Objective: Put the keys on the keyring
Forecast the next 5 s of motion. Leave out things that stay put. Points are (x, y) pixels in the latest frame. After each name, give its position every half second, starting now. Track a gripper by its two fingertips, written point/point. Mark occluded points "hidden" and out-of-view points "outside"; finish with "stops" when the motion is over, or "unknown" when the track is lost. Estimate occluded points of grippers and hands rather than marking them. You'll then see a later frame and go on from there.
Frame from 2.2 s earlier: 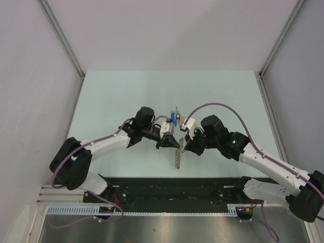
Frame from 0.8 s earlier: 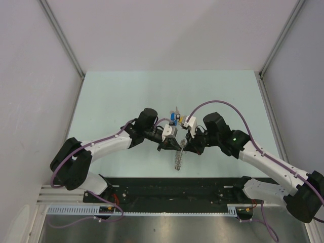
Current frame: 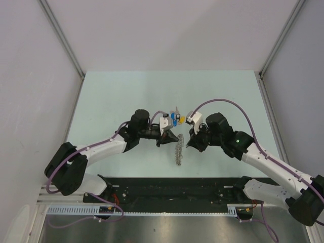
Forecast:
metal disc with keyrings: (179, 149) (156, 130) (140, 132) (138, 134) (132, 133) (133, 131) (133, 131) (129, 130) stops
key with black tag: (187, 146) (195, 149) (182, 152) (178, 147) (177, 142) (178, 148) (172, 148) (172, 146) hidden hidden hidden
robot's left gripper: (178, 140)/(178, 140) (156, 126)/(156, 126) (136, 125)/(136, 125) (131, 124)/(131, 124) (129, 124)/(129, 124) (128, 123)/(128, 123) stops
robot's right gripper: (188, 143)/(188, 143) (195, 148)/(195, 148) (184, 150)/(184, 150) (179, 144)/(179, 144) (177, 138)/(177, 138) (177, 146)/(177, 146) (169, 144)/(169, 144) (165, 140)/(170, 135) (166, 143)/(170, 139) (168, 142)/(171, 139) (168, 140)/(169, 139)

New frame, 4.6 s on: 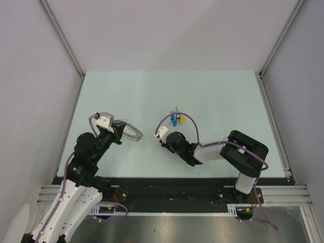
metal disc with keyrings: (128, 131) (129, 132) (131, 132) (142, 139) (140, 138) (138, 139) (135, 138) stops
robot's left gripper: (126, 122)/(126, 122) (126, 122)/(126, 122) (126, 123)/(126, 123) (139, 128)/(139, 128) (138, 128)/(138, 128) (133, 126)/(133, 126) stops
robot's right gripper: (168, 141)/(170, 139) (168, 139)/(168, 139) (168, 137)/(168, 137) (171, 134)/(171, 134) (175, 139)/(175, 139) (166, 141)/(167, 140) (164, 141)/(167, 137) (168, 145)/(170, 141) (168, 144)/(170, 141) (168, 142)/(169, 141) (169, 141)/(169, 141)

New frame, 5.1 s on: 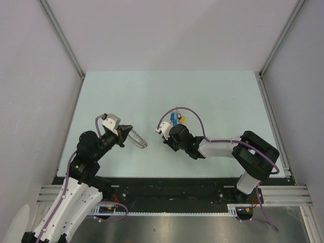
metal disc with keyrings: (135, 137) (139, 141) (149, 146) (158, 145) (170, 154) (174, 156) (163, 151) (163, 148) (169, 143) (179, 136) (183, 142)
key with black tag: hidden (172, 139) (173, 145) (172, 147) (171, 146) (171, 146) (172, 145) (171, 146) (174, 142) (180, 136) (182, 136)
robot's left gripper: (132, 126)/(132, 126) (136, 129)/(136, 129) (148, 136)/(148, 136) (158, 137)/(158, 137) (166, 141)/(166, 141) (168, 145)/(168, 145) (166, 142)/(166, 142) (166, 141)/(166, 141) (165, 136)/(165, 136) (176, 119)/(176, 119) (172, 140)/(172, 140)
robot's right gripper: (169, 141)/(169, 141) (172, 135)/(172, 135) (172, 142)/(172, 142) (172, 144)/(172, 144) (171, 141)/(171, 141) (172, 142)/(172, 142) (172, 141)/(172, 141) (172, 141)/(172, 141) (173, 137)/(173, 137) (181, 131)/(181, 131) (183, 132)/(183, 132)

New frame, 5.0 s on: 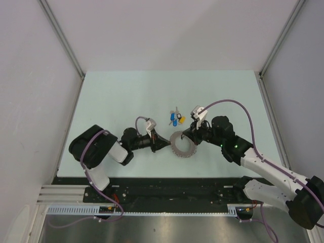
key with black tag: (182, 136) (181, 140) (181, 142) (180, 143) (180, 143) (181, 144) (180, 145) (184, 147) (187, 147) (195, 143) (199, 142)
robot's left gripper: (171, 142)/(171, 142) (167, 145)/(167, 145) (163, 148)/(164, 150) (152, 130)/(161, 140) (134, 129)/(146, 135) (147, 142)/(160, 146) (156, 141)/(165, 144) (165, 140)/(171, 145) (167, 145)/(169, 151) (168, 147)/(169, 152) (168, 149)/(168, 153)
robot's right gripper: (183, 132)/(183, 132) (182, 136)/(182, 136) (181, 138)/(181, 138) (182, 138)/(182, 138) (181, 138)/(181, 138) (181, 140)/(181, 140) (181, 141)/(181, 141) (183, 144)/(183, 144) (188, 143)/(188, 143) (197, 139)/(197, 139) (202, 138)/(202, 138)

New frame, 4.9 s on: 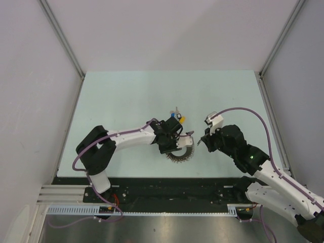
metal disc with keyrings: (179, 148) (179, 149) (177, 146) (175, 143) stops
robot's left gripper: (168, 149)/(169, 153) (167, 152)/(168, 154) (165, 151)/(165, 151) (162, 145)/(166, 149) (163, 145)/(166, 147) (164, 148)/(166, 150) (162, 148)/(166, 151) (163, 150)/(165, 152) (163, 151)/(164, 151) (162, 150)/(164, 151) (161, 150)/(163, 151)

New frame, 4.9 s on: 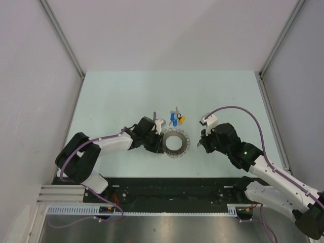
key with black tag: (198, 145) (198, 145) (198, 146) (198, 146) (197, 146) (197, 147) (196, 147) (196, 147) (196, 148) (192, 149) (189, 147)
robot's left gripper: (161, 151)/(163, 151) (160, 149)/(162, 150) (161, 149)/(163, 149) (161, 148)/(162, 148) (161, 149)/(161, 149) (160, 149)/(161, 149) (161, 151)/(161, 151) (162, 151)/(162, 151) (164, 150)/(164, 150) (164, 145)/(164, 145) (165, 137)/(165, 137)
robot's right gripper: (200, 141)/(200, 141) (200, 141)/(200, 141) (200, 142)/(200, 142) (199, 142)/(199, 142) (199, 142)/(199, 142) (198, 143)/(198, 143) (198, 143)/(198, 143) (198, 143)/(198, 143) (197, 144)/(197, 144) (194, 145)/(194, 145) (190, 144)/(190, 144)

